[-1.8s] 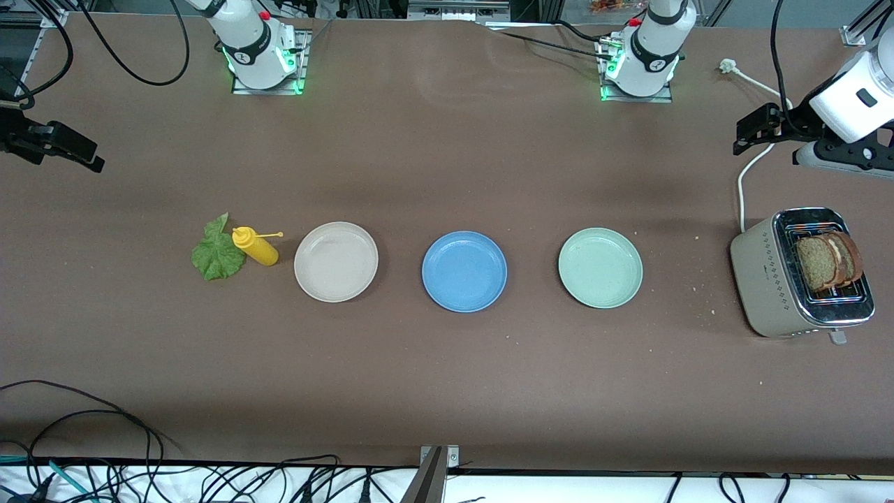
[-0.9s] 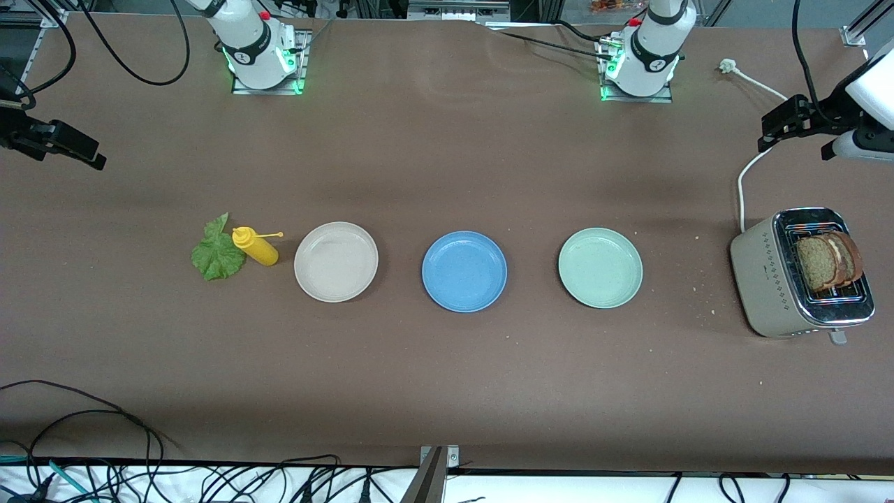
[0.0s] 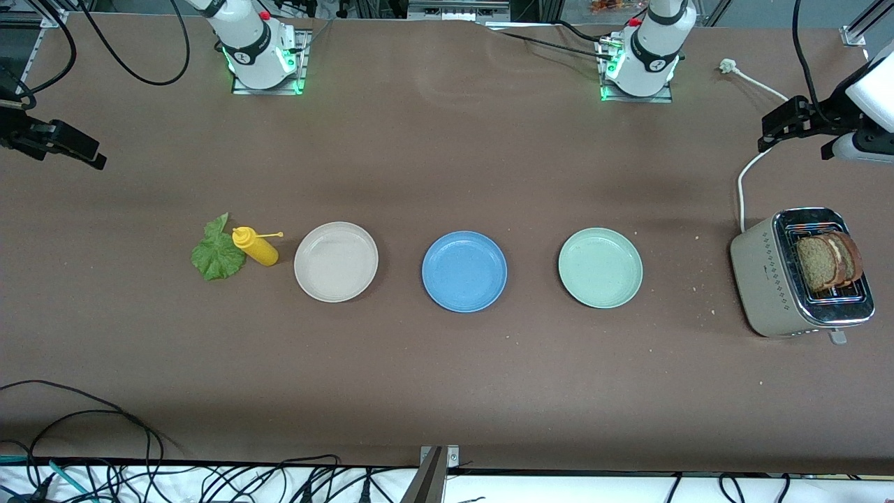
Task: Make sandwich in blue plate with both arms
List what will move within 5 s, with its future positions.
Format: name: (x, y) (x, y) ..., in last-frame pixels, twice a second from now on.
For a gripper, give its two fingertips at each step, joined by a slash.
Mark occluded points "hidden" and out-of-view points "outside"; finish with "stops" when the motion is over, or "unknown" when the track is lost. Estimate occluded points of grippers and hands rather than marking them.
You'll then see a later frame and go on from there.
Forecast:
robot's left gripper: (762, 146)/(820, 153) (761, 146)/(819, 153) (761, 146)/(819, 153) (761, 146)/(819, 154) (761, 146)/(819, 154) (761, 146)/(819, 154) (761, 146)/(819, 154) (761, 146)/(819, 154) (762, 147)/(820, 154) (787, 160)/(843, 161) (797, 201)/(853, 198)

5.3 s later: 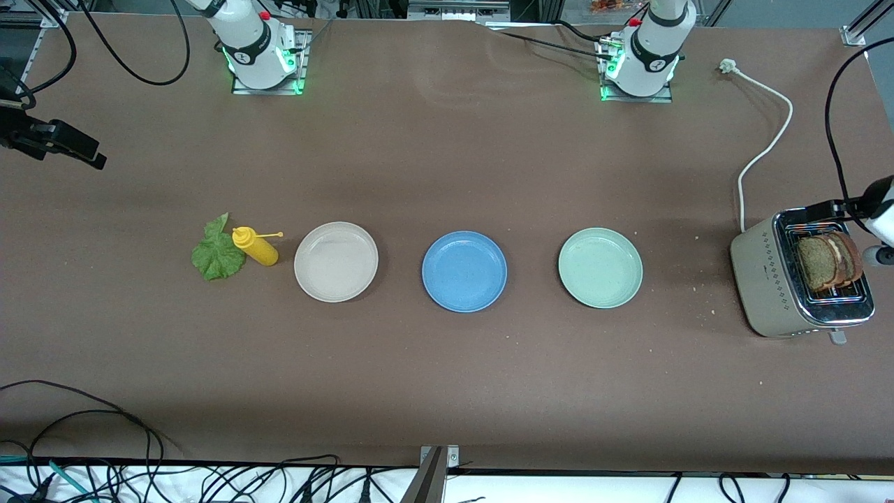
bread slice: (817, 264) (817, 264) (817, 264) (817, 264) (816, 264) (813, 262) (817, 258) (831, 241) (829, 228) (796, 228) (700, 237)
robot's left gripper: (809, 218)/(865, 214) (806, 251)/(857, 249) (806, 259)/(852, 258) (799, 261)/(843, 260) (800, 261)/(836, 260) (811, 262)/(819, 262) (821, 255)/(827, 255) (848, 227)/(853, 227) (853, 210)/(858, 211) (824, 217)/(829, 217) (705, 232)/(709, 233)

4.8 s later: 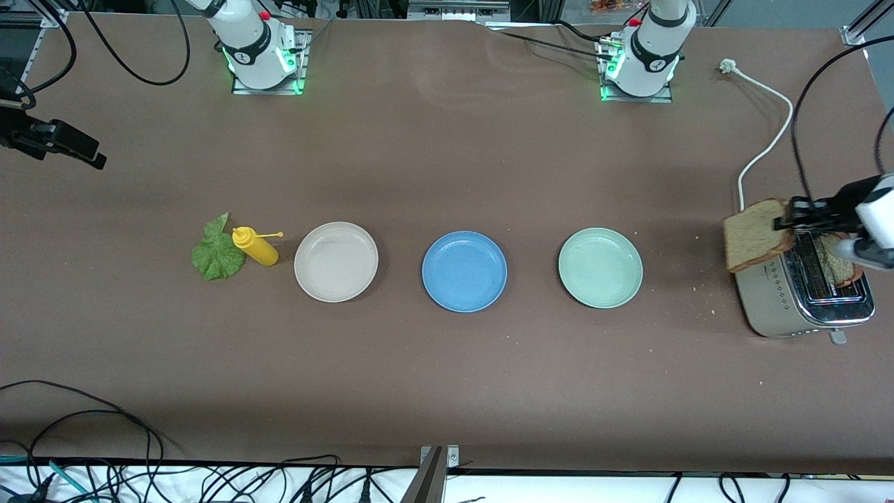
bread slice: (758, 235) (637, 239) (535, 242) (477, 249) (462, 257) (457, 262) (462, 266) (469, 270) stops
robot's left gripper: (774, 225)/(778, 226) (644, 236)/(648, 237) (540, 237)/(543, 237) (485, 246)/(488, 247) (468, 252)/(471, 253) (465, 258)/(467, 259) (467, 262)/(475, 263) (475, 271)/(503, 273) (513, 282)/(542, 282) (558, 261)/(594, 273) (689, 226)/(737, 239)
robot's right gripper: (46, 155)/(100, 164) (45, 155)/(100, 163) (45, 155)/(100, 163) (45, 155)/(100, 163) (45, 155)/(100, 163) (45, 155)/(100, 163) (45, 155)/(100, 163) (45, 154)/(100, 163) (48, 154)/(103, 163) (56, 156)/(110, 165) (109, 189)/(157, 195)

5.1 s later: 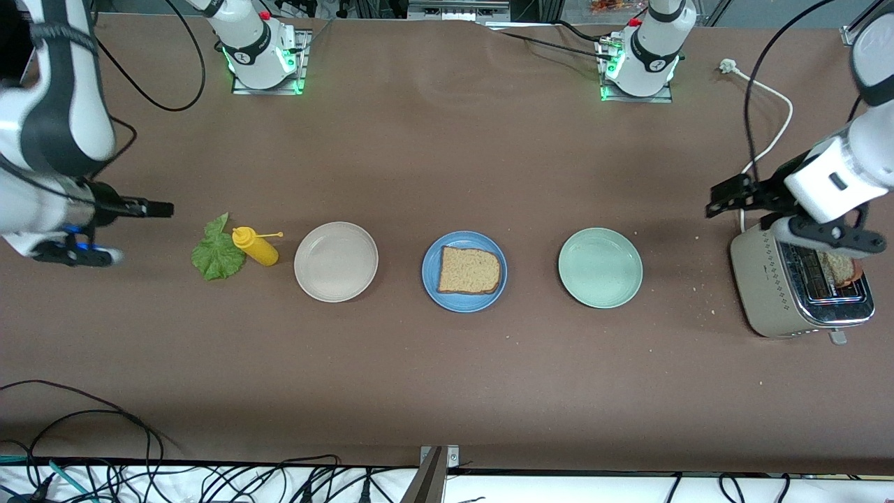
green lettuce leaf: (218, 251) (218, 251) (218, 251) (215, 252) (206, 254) (192, 253) (232, 248) (340, 252) (426, 270) (459, 274) (467, 281)
robot's left gripper: (709, 211)/(760, 223) (768, 145)/(828, 154) (781, 134)/(843, 141) (786, 136)/(848, 142) stops
robot's right gripper: (125, 204)/(170, 209) (159, 238)/(198, 233) (183, 237)/(216, 231) (205, 239)/(219, 236) (209, 241)/(213, 241) (178, 238)/(183, 236) (221, 229)/(225, 227) (336, 229)/(341, 228) (418, 259)/(422, 258) (450, 264)/(453, 262) (449, 265)/(468, 258)

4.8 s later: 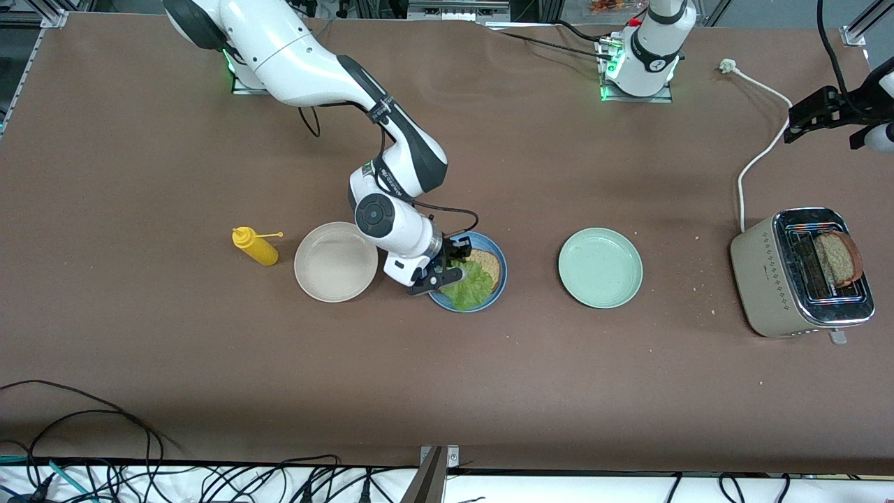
yellow mustard bottle: (256, 246) (256, 246) (256, 246) (256, 246) (256, 246) (256, 246) (256, 246) (256, 246) (259, 254) (263, 264) (310, 275)
robot's right gripper: (451, 263)/(462, 260) (421, 254)/(458, 240) (280, 233)/(322, 215) (156, 231)/(190, 205) (164, 252)/(180, 216) (197, 267)/(197, 227) (236, 262)/(230, 225) (261, 257)/(254, 225) (260, 251)/(258, 237) (261, 258)/(261, 255) (304, 273)/(304, 271)

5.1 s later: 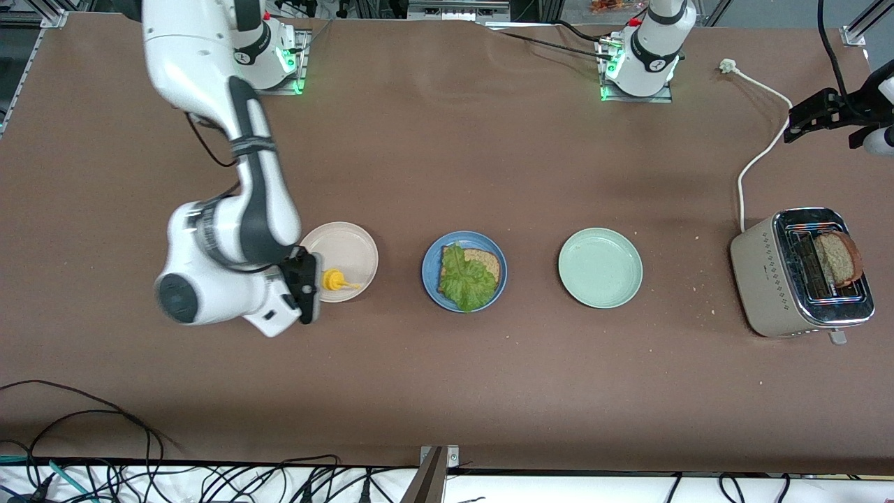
yellow mustard bottle: (327, 278) (345, 267) (364, 256) (378, 245) (334, 235) (295, 245) (244, 251) (250, 250) (259, 248) stops
robot's left gripper: (788, 137)/(848, 142) (788, 137)/(848, 142) (788, 137)/(849, 142) (790, 137)/(850, 142) (795, 139)/(855, 143) (805, 169)/(859, 168) (827, 199)/(875, 200) (847, 231)/outside (840, 254)/(885, 252) (839, 255)/(868, 254) (841, 255)/(850, 255)
robot's right gripper: (317, 275)/(317, 273) (364, 259)/(364, 257) (388, 245)/(388, 243) (382, 249)/(383, 247) (344, 236)/(344, 233) (264, 248)/(263, 246) (244, 252)/(243, 250) (251, 251)/(250, 249) (266, 245)/(265, 243) (259, 255)/(252, 237) (216, 273)/(208, 237)

